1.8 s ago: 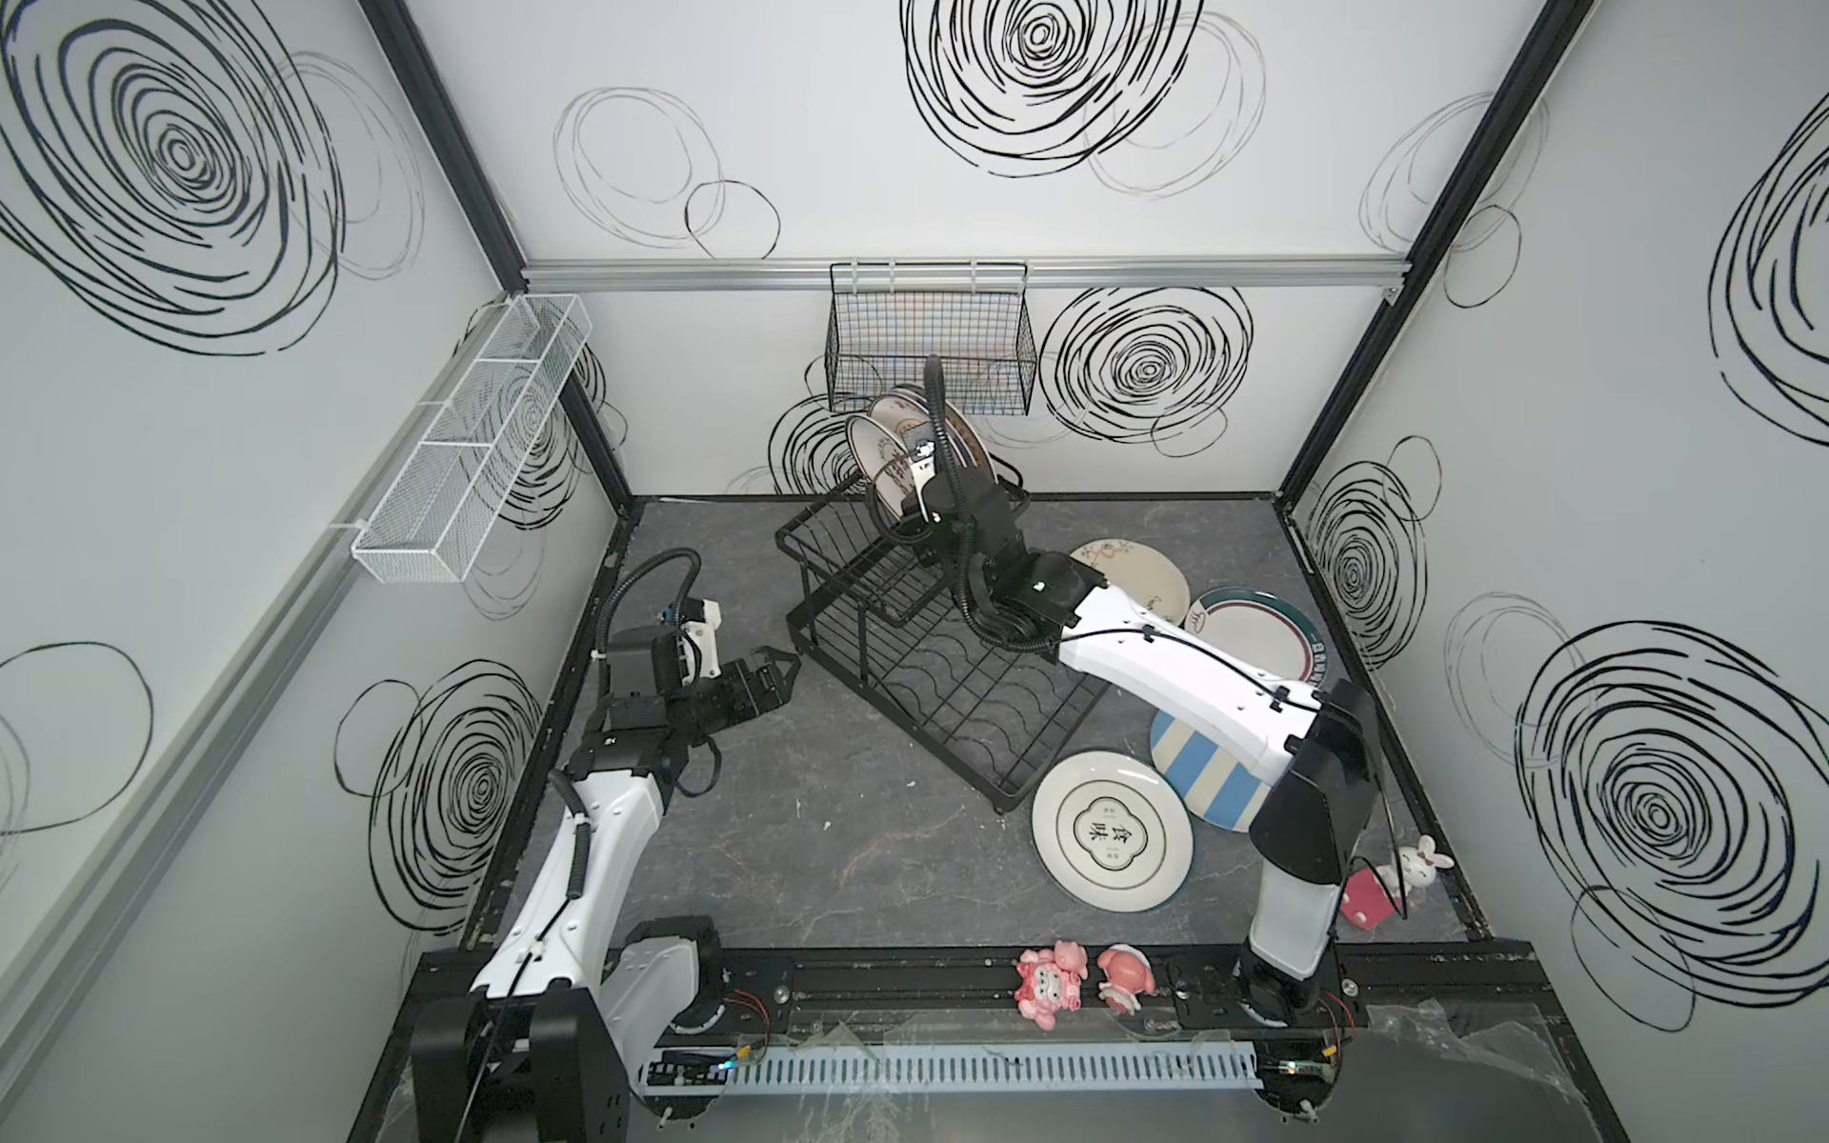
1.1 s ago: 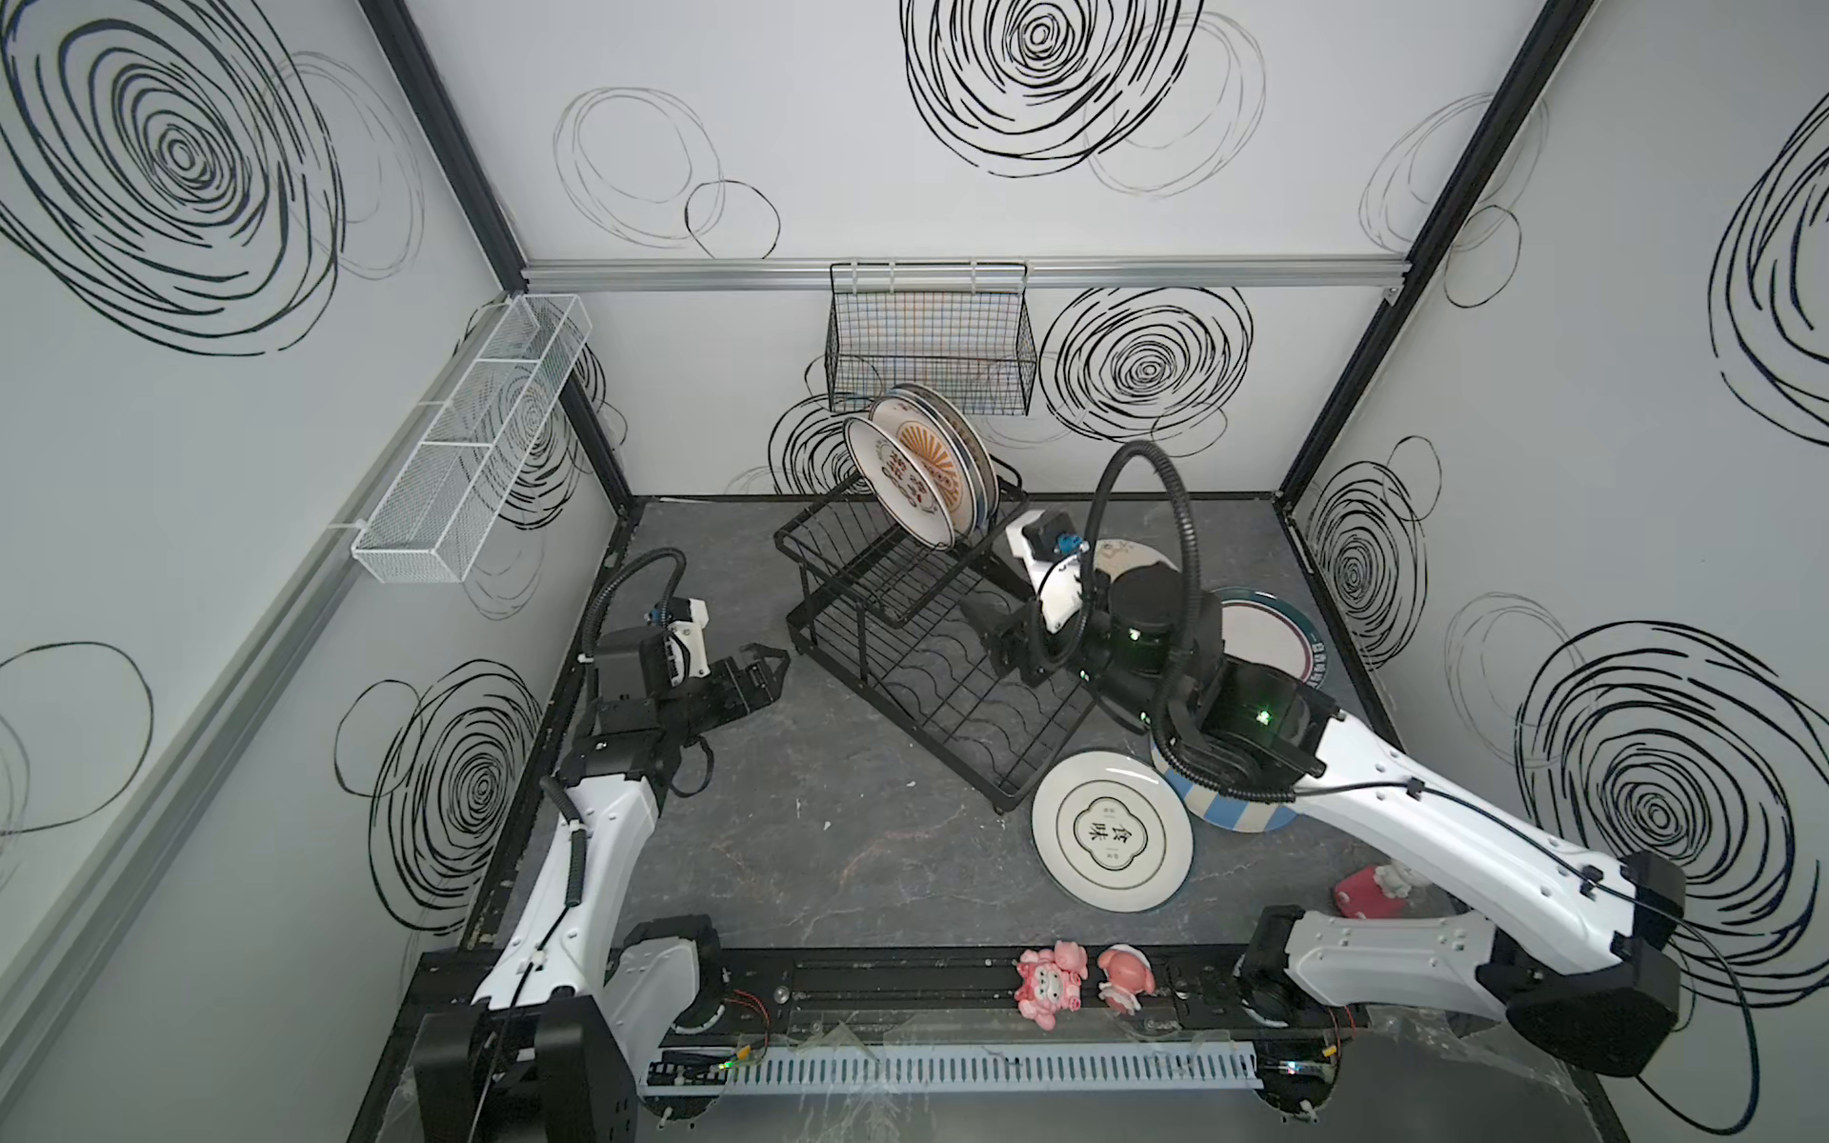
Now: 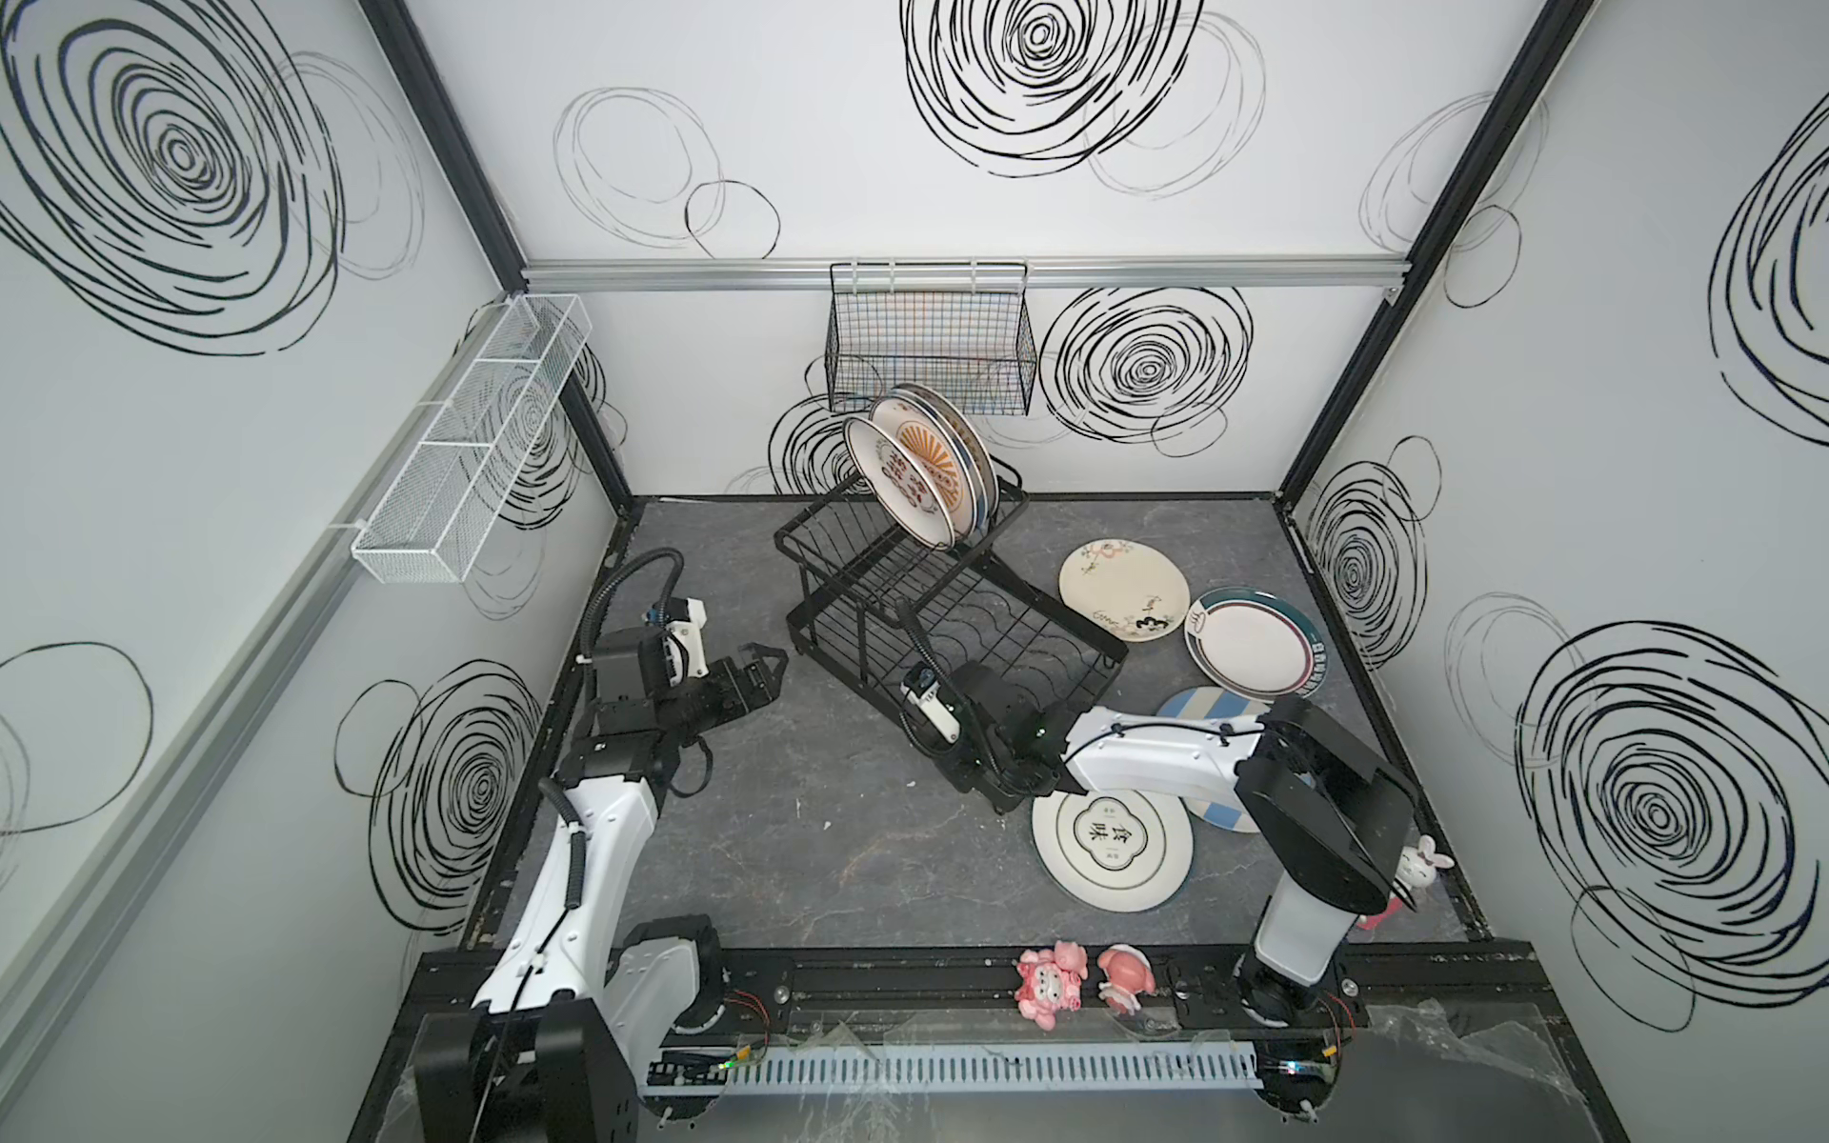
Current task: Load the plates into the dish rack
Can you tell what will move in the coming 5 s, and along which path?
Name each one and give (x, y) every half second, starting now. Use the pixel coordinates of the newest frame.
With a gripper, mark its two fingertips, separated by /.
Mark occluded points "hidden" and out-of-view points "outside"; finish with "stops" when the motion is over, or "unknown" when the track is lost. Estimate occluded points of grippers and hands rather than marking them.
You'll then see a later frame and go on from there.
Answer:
black wire dish rack: (946, 637) (941, 637) (901, 640) (853, 649) stops
white plate with black emblem: (1112, 829) (1112, 829) (1112, 829) (1112, 829) (1112, 829) (1112, 829) (1112, 829) (1112, 829) (1096, 817) (1083, 810) (1080, 808)
white plate with patterned rim: (900, 480) (896, 480) (850, 488) (787, 504) (757, 514) (762, 510) (772, 499) stops
orange sunburst plate: (923, 469) (918, 469) (873, 475) (813, 486) (786, 491) (790, 487) (801, 476) stops
orange patterned dark-rimmed plate: (946, 460) (941, 460) (896, 465) (836, 474) (809, 480) (813, 476) (824, 468) stops
robot's left gripper: (733, 682)/(785, 659) (732, 682)/(784, 659) (711, 693)/(767, 668) (690, 695)/(746, 665) (691, 693)/(745, 663) (690, 686)/(742, 653) (682, 662)/(737, 630) (736, 700)/(796, 680) (811, 754)/(871, 745) (885, 812)/(948, 821) (944, 780)/(1007, 795)
robot's right gripper: (925, 753)/(945, 730) (917, 740)/(918, 740) (892, 748)/(892, 748) (839, 770)/(841, 768) (823, 770)/(846, 732) (944, 730)/(985, 698) (1053, 773)/(1103, 764) (1032, 807)/(1077, 801) (1002, 798)/(1041, 790) (1008, 778)/(1048, 775) (1101, 789)/(1144, 809)

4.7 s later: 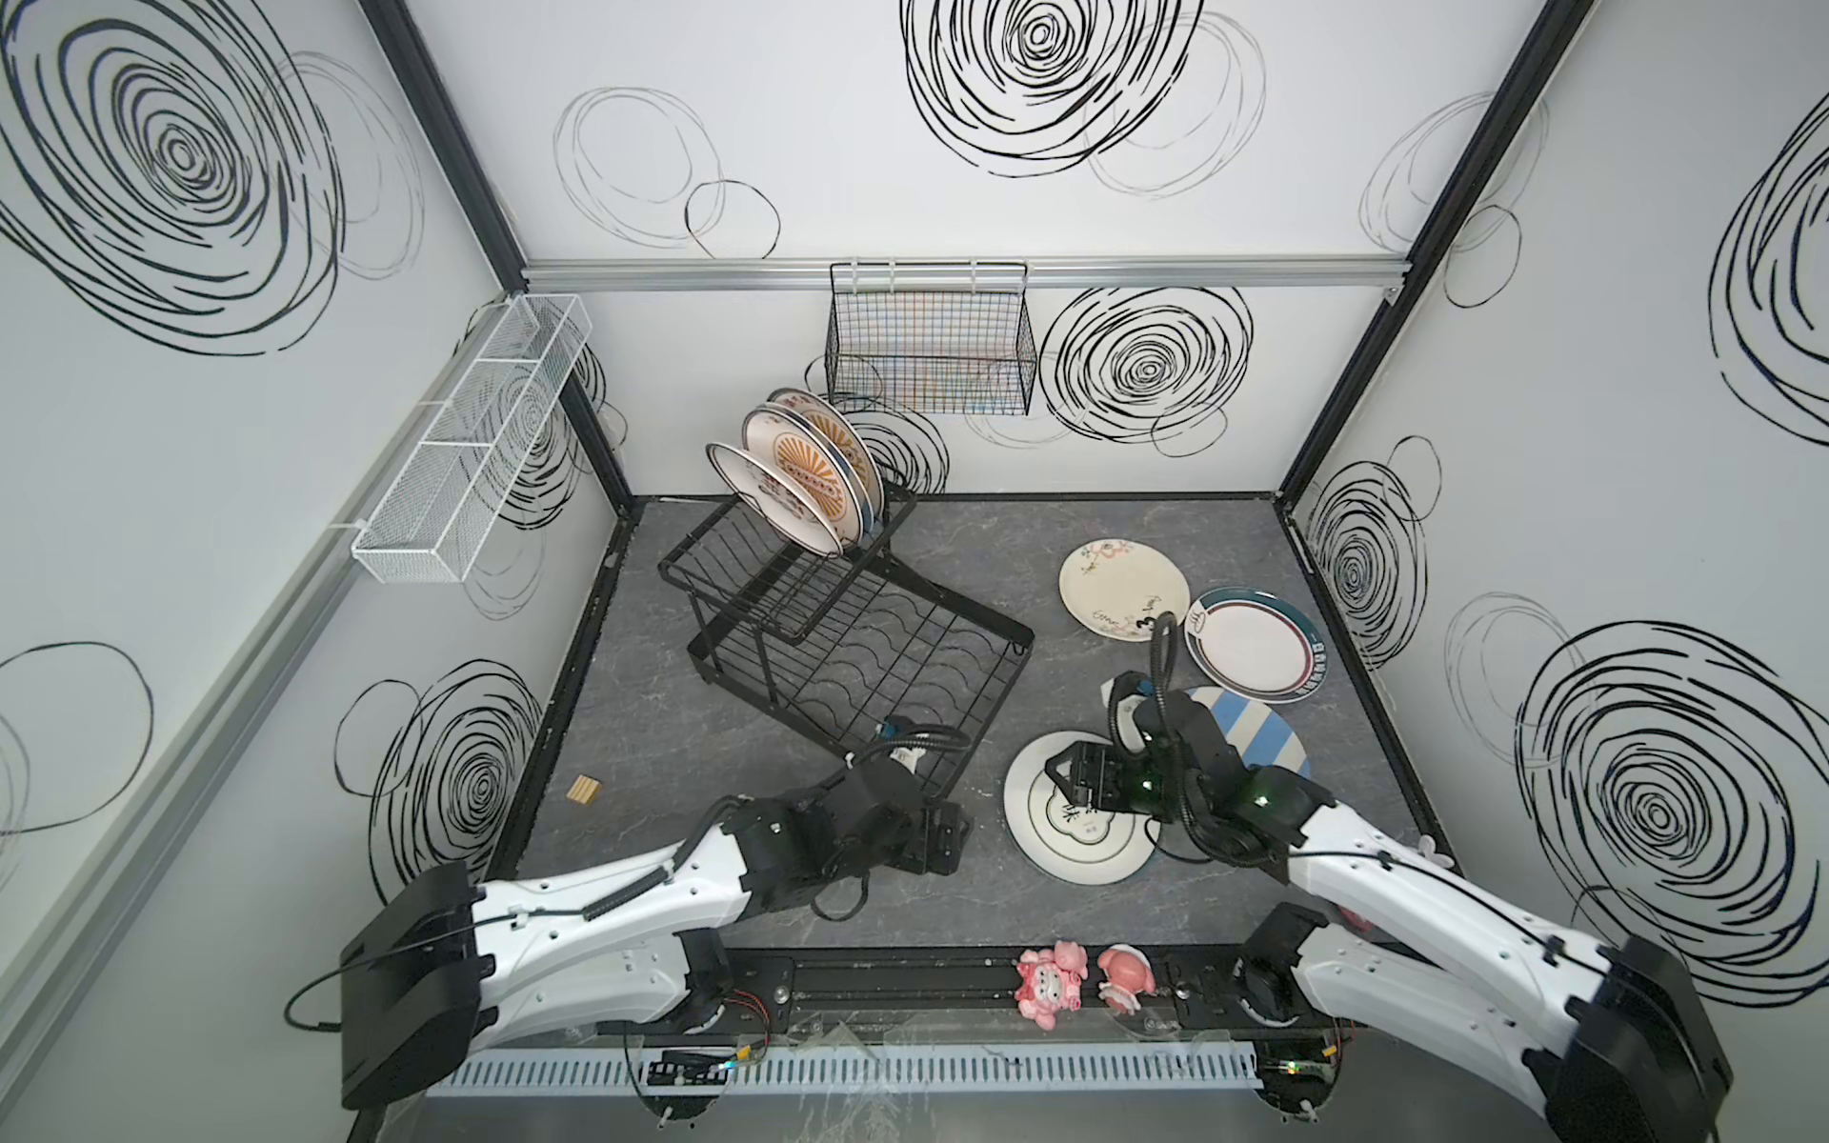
white plate with black emblem: (1080, 809) (1080, 808) (1078, 803) (1065, 796) (1048, 788) (1043, 786) (1043, 786) (1044, 786) (1046, 786) (1052, 776) (1070, 748)
robot's left gripper: (907, 810)/(972, 823) (944, 773)/(1006, 787) (950, 778)/(1011, 794) (942, 767)/(1004, 780) (940, 764)/(1002, 777) (936, 763)/(997, 776) (930, 758)/(991, 769) (920, 749)/(984, 767) (923, 756)/(986, 775) (927, 757)/(990, 776) (906, 737)/(969, 749)
robot's right gripper: (1045, 769)/(1088, 775) (1110, 807)/(1154, 829) (1117, 826)/(1152, 851) (1121, 785)/(1132, 798) (1114, 787)/(1123, 798) (1109, 801)/(1125, 819) (1112, 810)/(1138, 829) (1097, 798)/(1120, 813) (1097, 793)/(1114, 804) (1104, 797)/(1109, 801) (1128, 763)/(1130, 764)

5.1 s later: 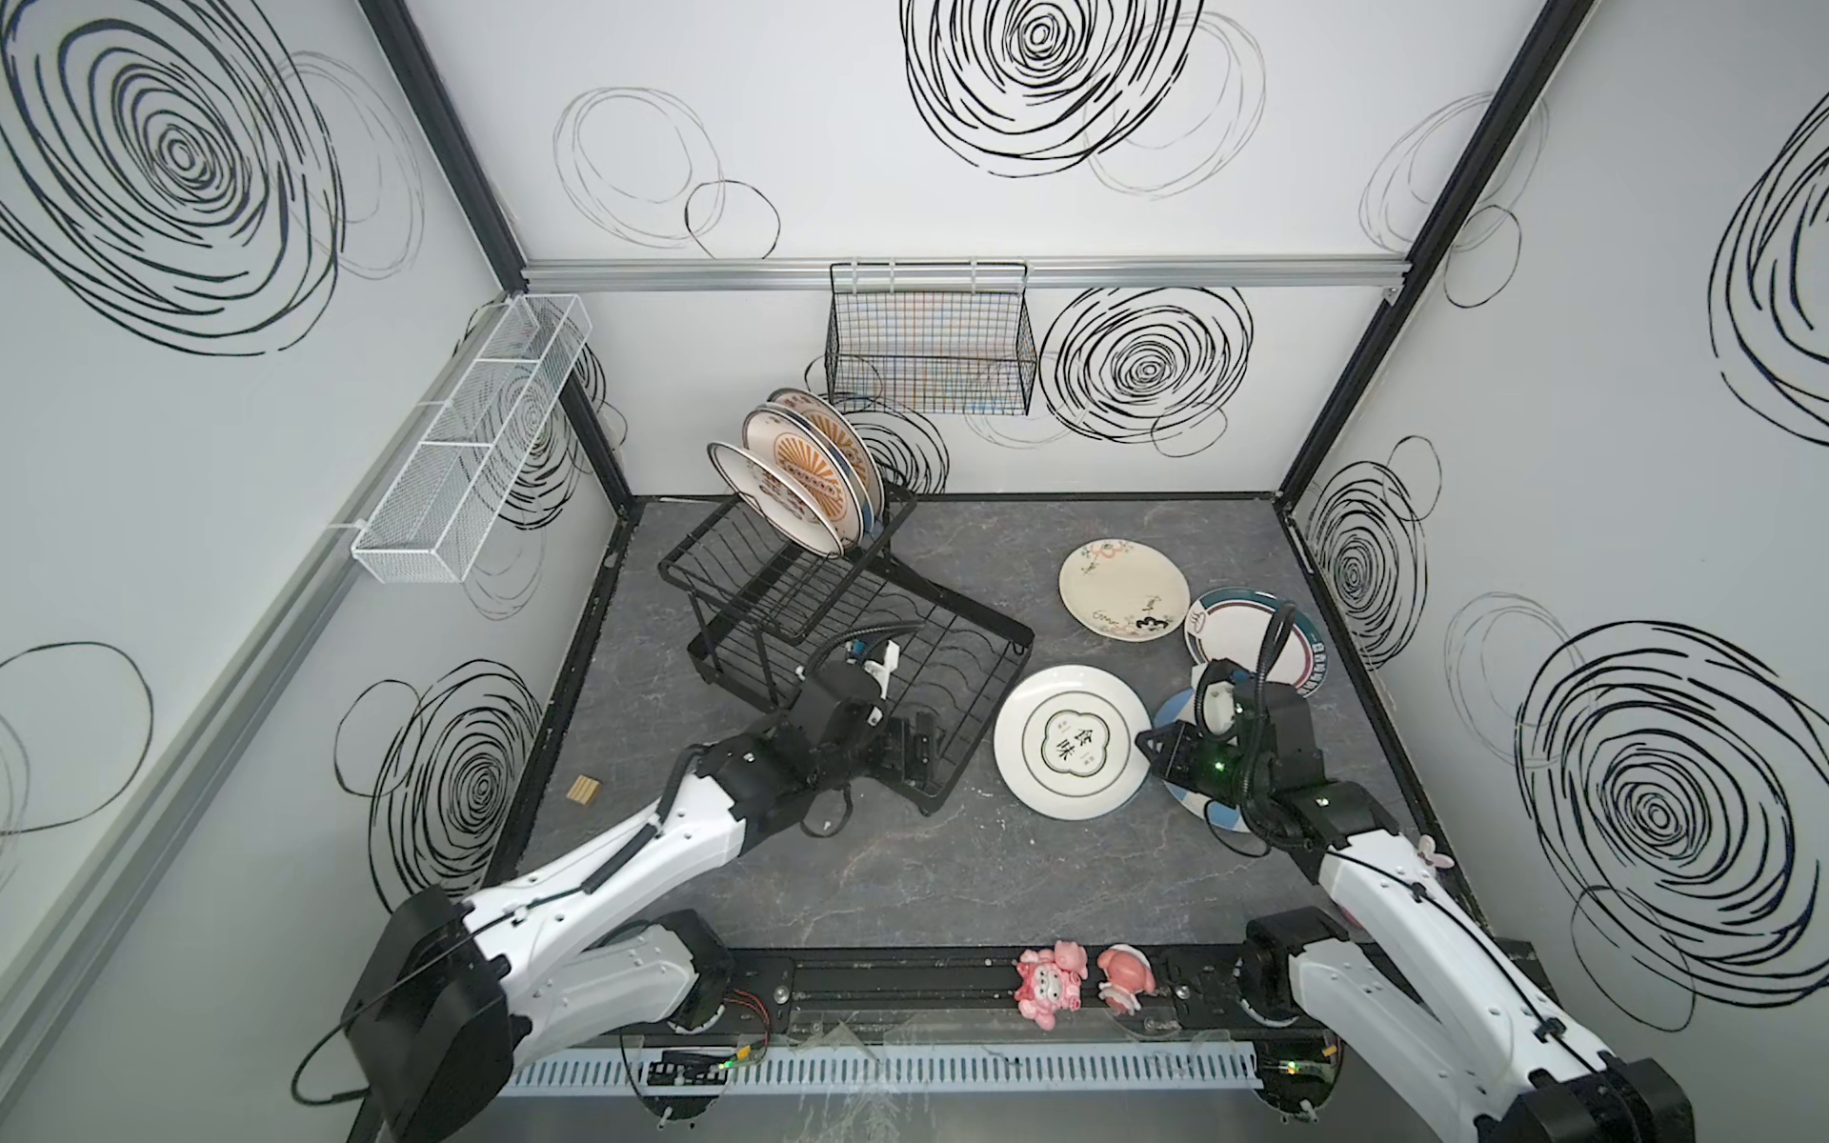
white plate with black emblem: (1075, 740) (983, 659) (892, 577) (806, 517) (760, 494) (761, 483) (765, 475) (770, 479) (774, 486) stops
robot's left gripper: (883, 723)/(947, 731) (757, 712)/(817, 688) (714, 724)/(765, 685) (702, 708)/(756, 675) stops
robot's right gripper: (1135, 738)/(1137, 739) (1149, 635)/(1152, 635) (992, 553)/(995, 552) (851, 507)/(853, 505) (808, 478)/(811, 476) (805, 477)/(808, 475) (815, 460)/(818, 458) (817, 463)/(819, 461) (817, 473)/(820, 471) (816, 476)/(819, 474) (805, 482)/(807, 480)

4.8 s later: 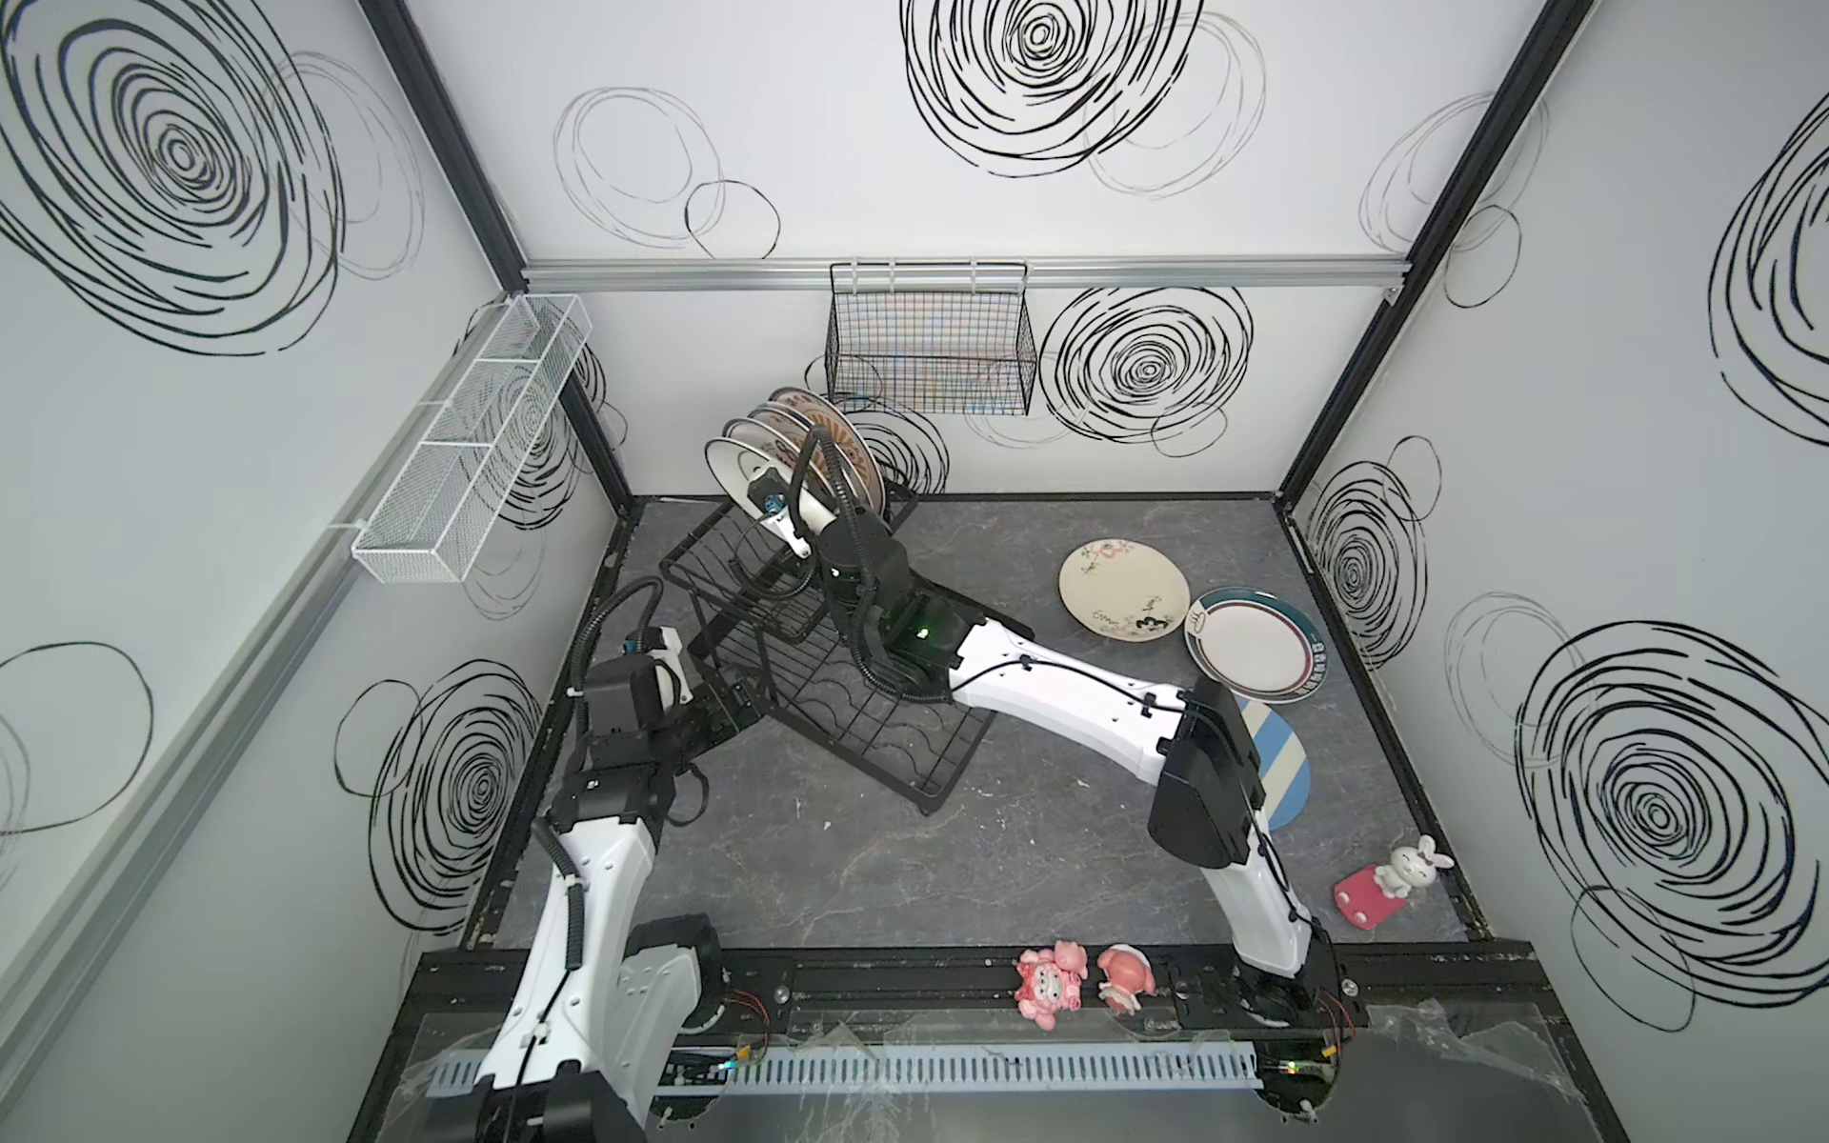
blue and white striped plate: (1229, 760) (1229, 760) (1229, 760) (1229, 760) (1229, 760) (1210, 759) (1163, 756) (1116, 753) (1098, 752) stops
robot's left gripper: (711, 709)/(764, 678) (711, 709)/(764, 678) (704, 689)/(762, 662) (778, 700)/(840, 691) (870, 723)/(933, 730) (892, 729)/(951, 739) (895, 736)/(955, 746) (921, 746)/(980, 761) (955, 732)/(1015, 750) (1012, 710)/(1074, 729) (1030, 720)/(1092, 741)
robot's right gripper: (809, 483)/(811, 481) (797, 484)/(820, 467) (794, 472)/(851, 434) (1047, 520)/(1115, 506) (1139, 716)/(1198, 724) (1120, 738)/(1173, 749) (1089, 730)/(1138, 740) (1018, 755)/(1055, 761) (1080, 720)/(1122, 734) (1148, 744)/(1192, 771) (1150, 766)/(1190, 796)

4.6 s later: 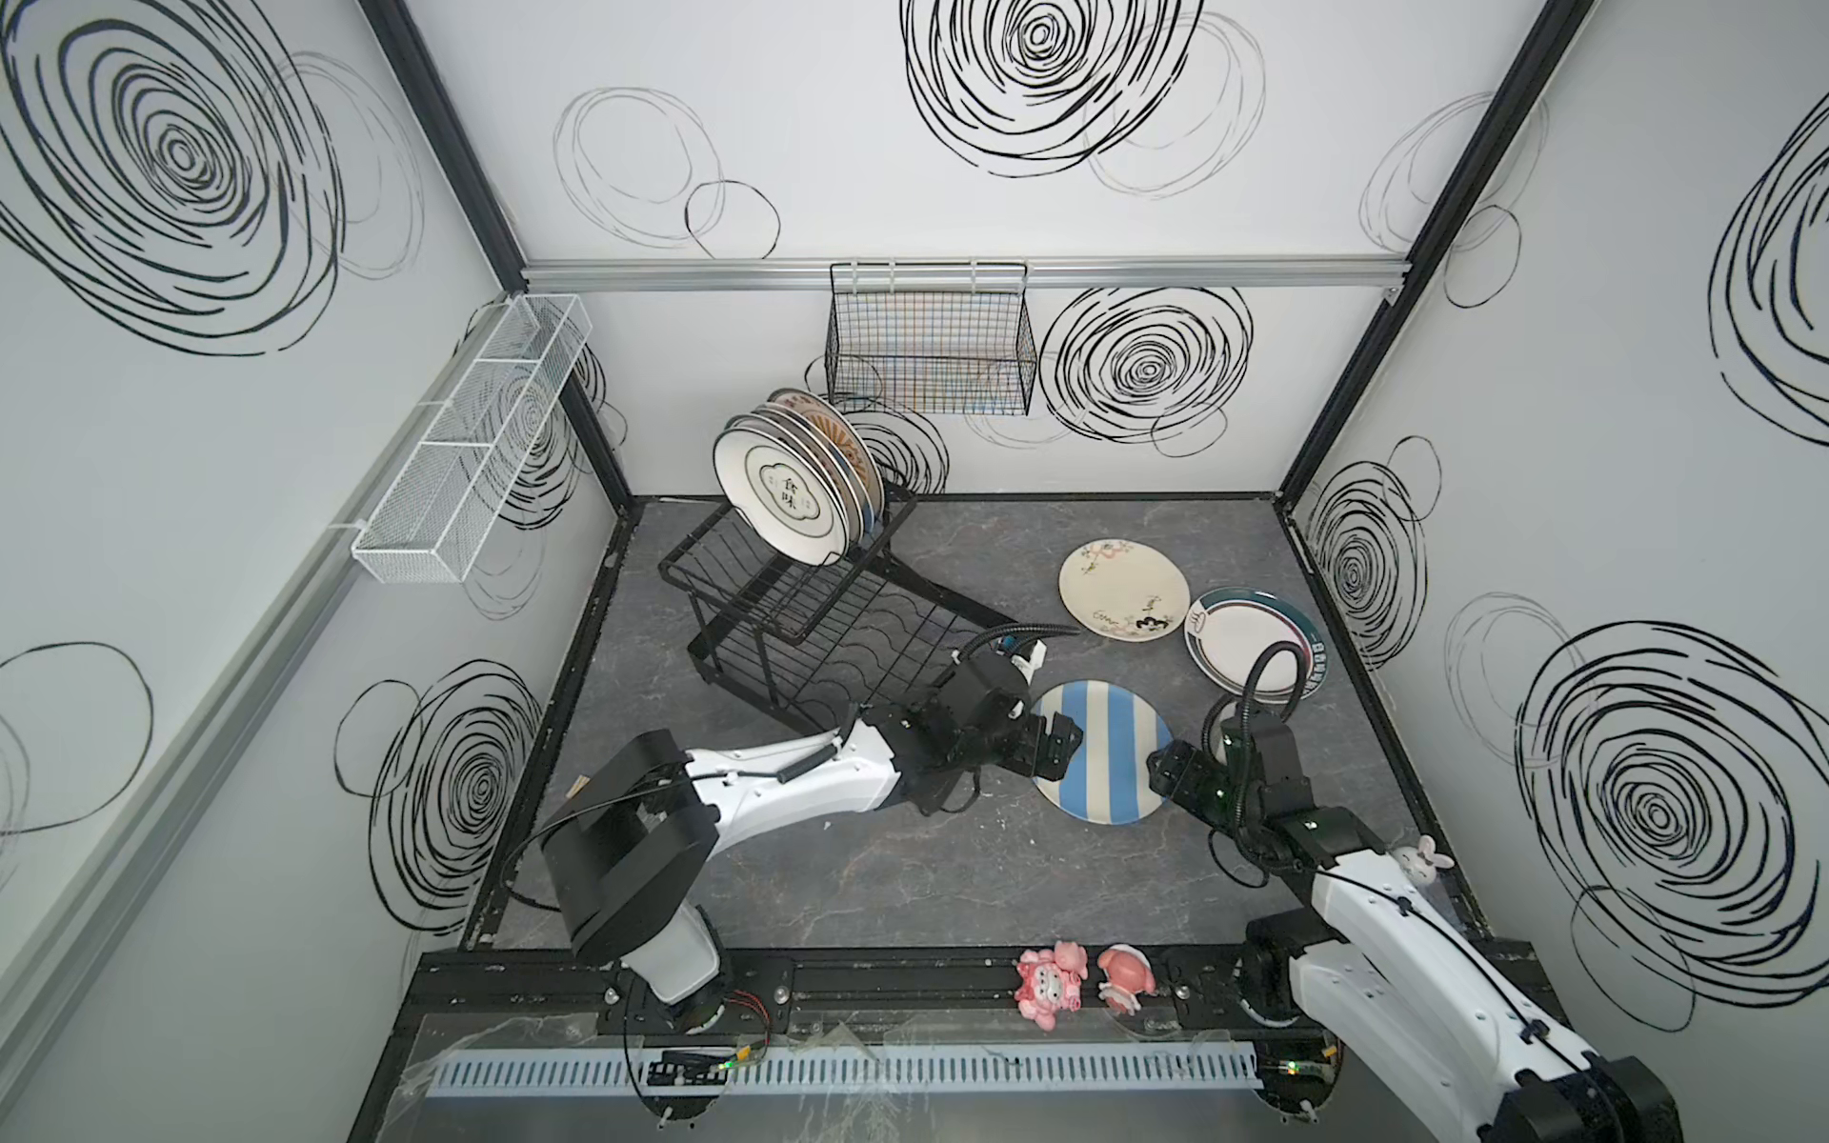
robot's left gripper: (1019, 716)/(1081, 737) (1030, 723)/(1093, 743) (1035, 733)/(1096, 753) (1039, 736)/(1100, 755) (1046, 736)/(1105, 755) (1049, 740)/(1108, 758) (1052, 718)/(1112, 736) (1035, 734)/(1095, 750) (1038, 724)/(1099, 741) stops
robot's right gripper: (1149, 757)/(1193, 785) (1149, 763)/(1188, 793) (1149, 760)/(1179, 783) (1153, 760)/(1174, 779) (1155, 766)/(1168, 778) (1162, 776)/(1163, 777) (1183, 739)/(1184, 739) (1185, 755)/(1185, 755) (1177, 772)/(1182, 778) (1170, 764)/(1190, 788) (1164, 753)/(1180, 772)

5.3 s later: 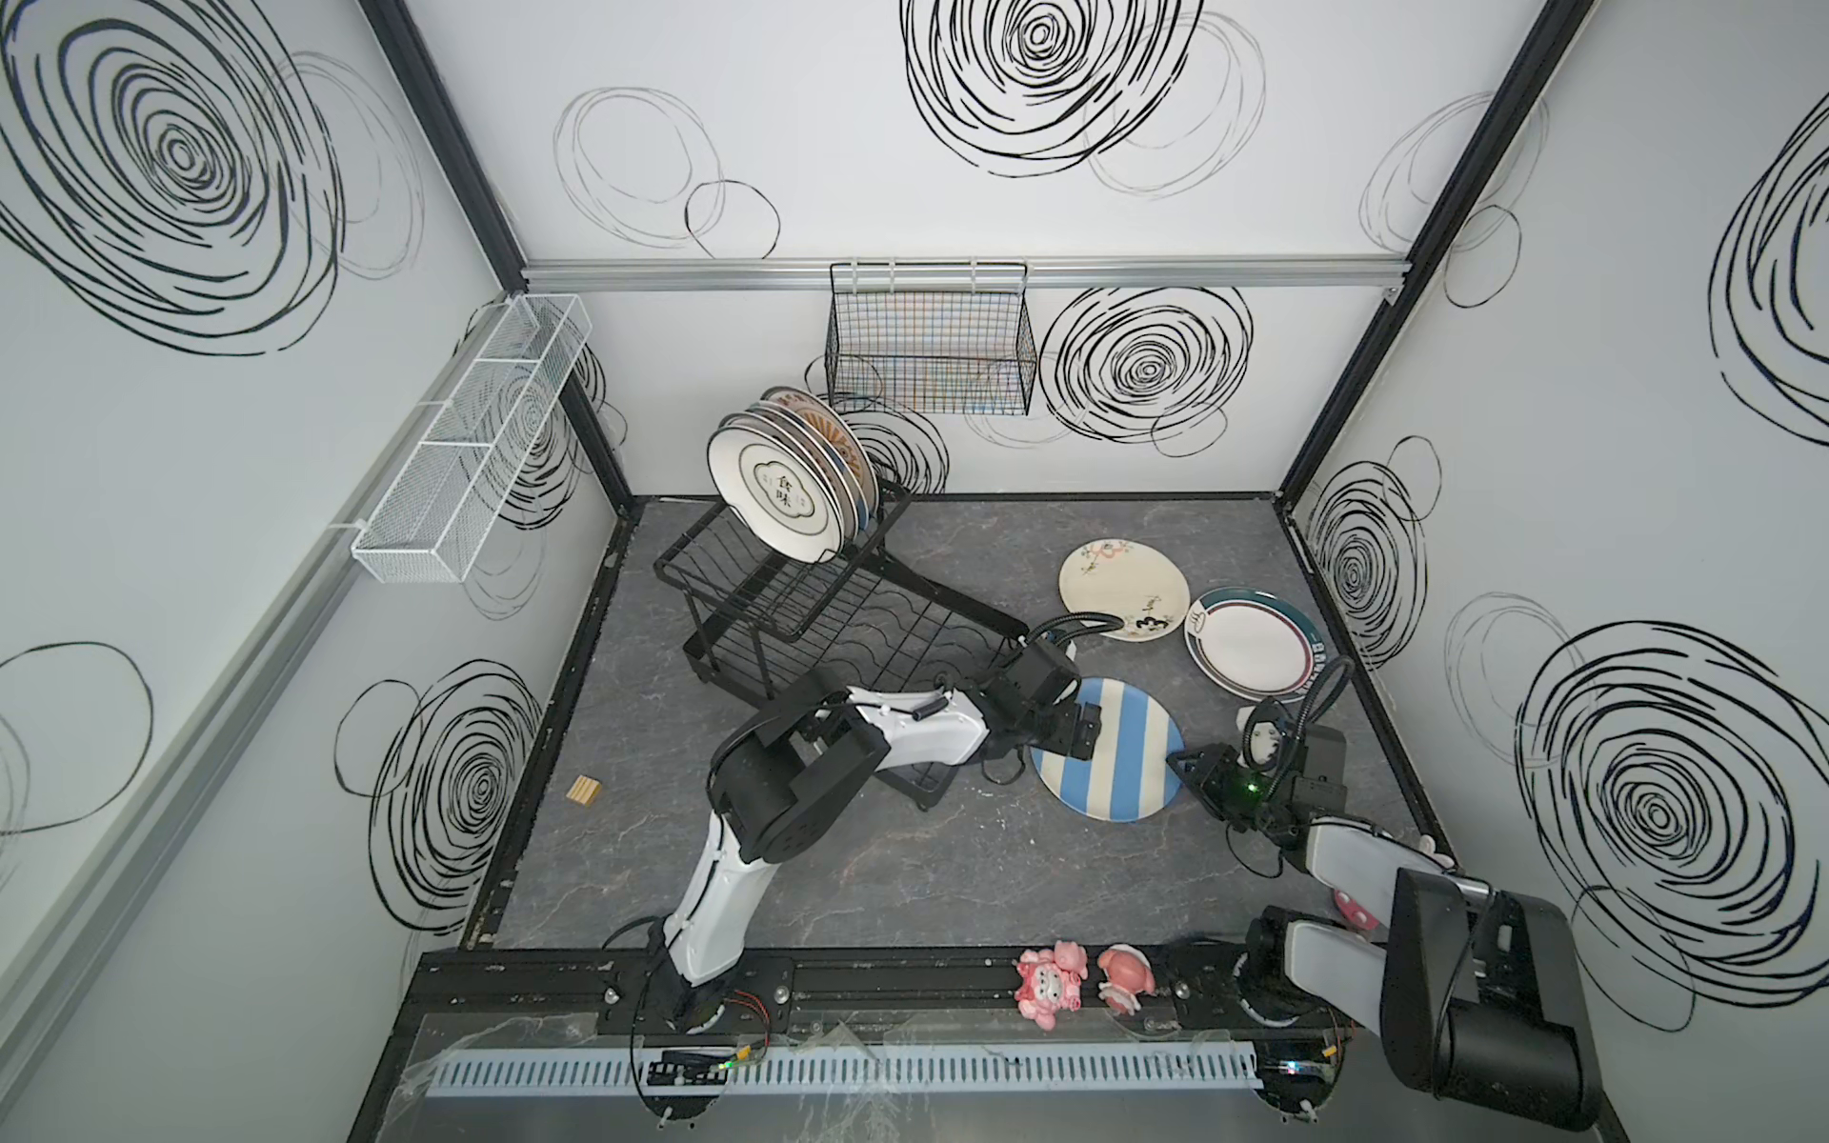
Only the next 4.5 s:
blue and white striped plate: (1109, 749) (1117, 730) (1134, 668) (1030, 578) (877, 522) (804, 498) (782, 488) (777, 486) (772, 493) (763, 497)
robot's left gripper: (1044, 717)/(1103, 732) (1045, 719)/(1104, 734) (1022, 693)/(1085, 711) (825, 705)/(888, 700) (766, 733)/(817, 705) stops
robot's right gripper: (1166, 756)/(1174, 765) (1176, 743)/(1176, 743) (1212, 669)/(1212, 669) (1100, 567)/(1100, 567) (933, 496)/(933, 496) (845, 482)/(846, 482) (828, 463)/(828, 463) (826, 469)/(826, 469) (820, 476)/(820, 476) (808, 478)/(809, 478)

